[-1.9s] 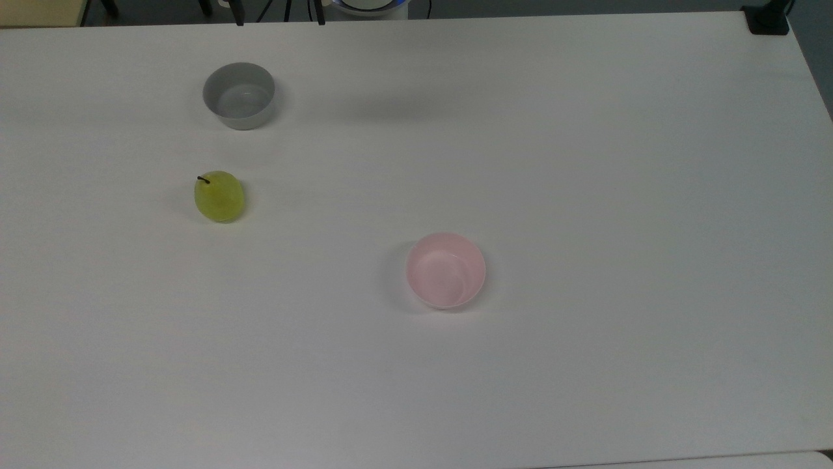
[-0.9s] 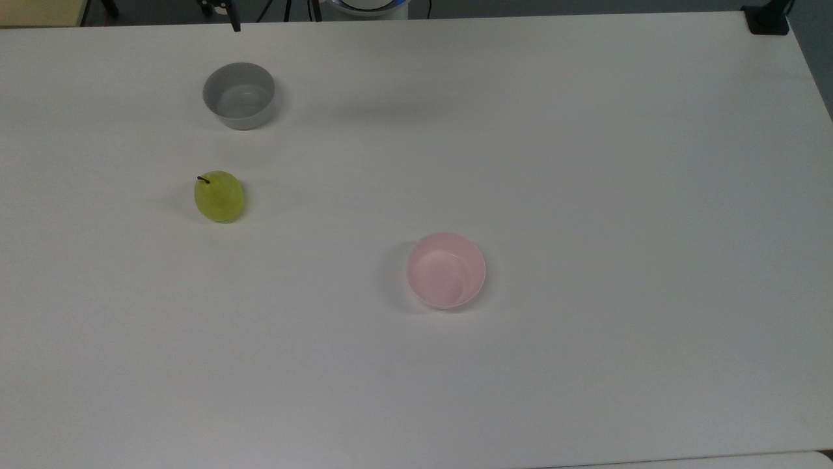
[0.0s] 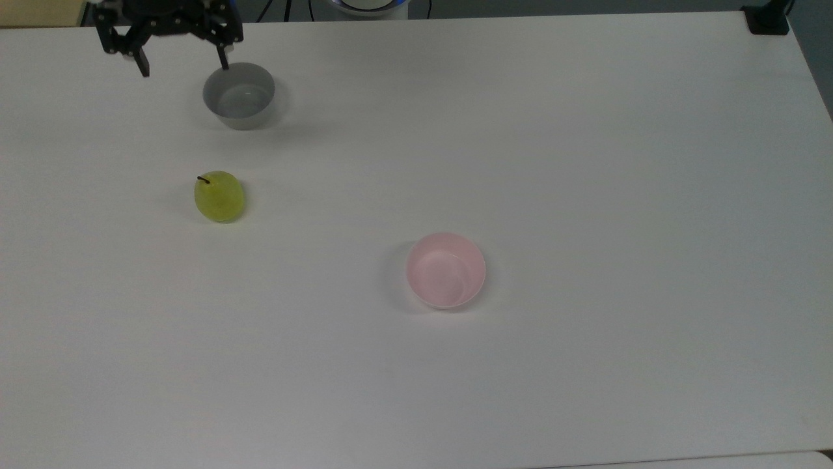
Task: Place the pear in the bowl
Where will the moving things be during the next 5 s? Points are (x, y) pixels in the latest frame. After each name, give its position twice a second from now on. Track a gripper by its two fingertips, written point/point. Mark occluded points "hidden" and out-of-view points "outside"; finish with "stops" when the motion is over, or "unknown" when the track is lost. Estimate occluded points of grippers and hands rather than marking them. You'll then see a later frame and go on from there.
green pear: (220, 197) (220, 197) (220, 197) (221, 198) (219, 177) (224, 123) (240, 83) (289, 84) (352, 155) (398, 222) (425, 246)
gripper: (152, 72)/(224, 68) (164, 144)/(228, 143) (184, 184)/(243, 182) (198, 196)/(236, 195) (193, 180)/(232, 179) (198, 111)/(241, 109) (205, 63)/(252, 60) (266, 76)/(314, 72) (329, 148)/(376, 148) (373, 222)/(417, 220) (402, 249)/(444, 244)

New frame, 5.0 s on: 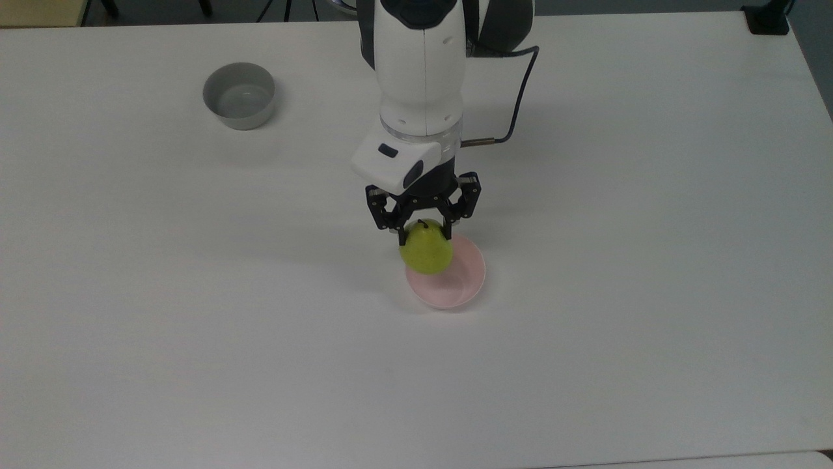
green pear: (426, 246) (439, 258) (447, 268) (449, 273) stops
gripper: (402, 249)/(444, 244) (420, 264)/(461, 259) (429, 274)/(468, 268) (428, 276)/(468, 271) (419, 273)/(480, 266) (402, 249)/(467, 243) (356, 183)/(426, 181) (316, 85)/(388, 85) (279, 19)/(353, 22) (250, 30)/(325, 30) (248, 37)/(323, 37)

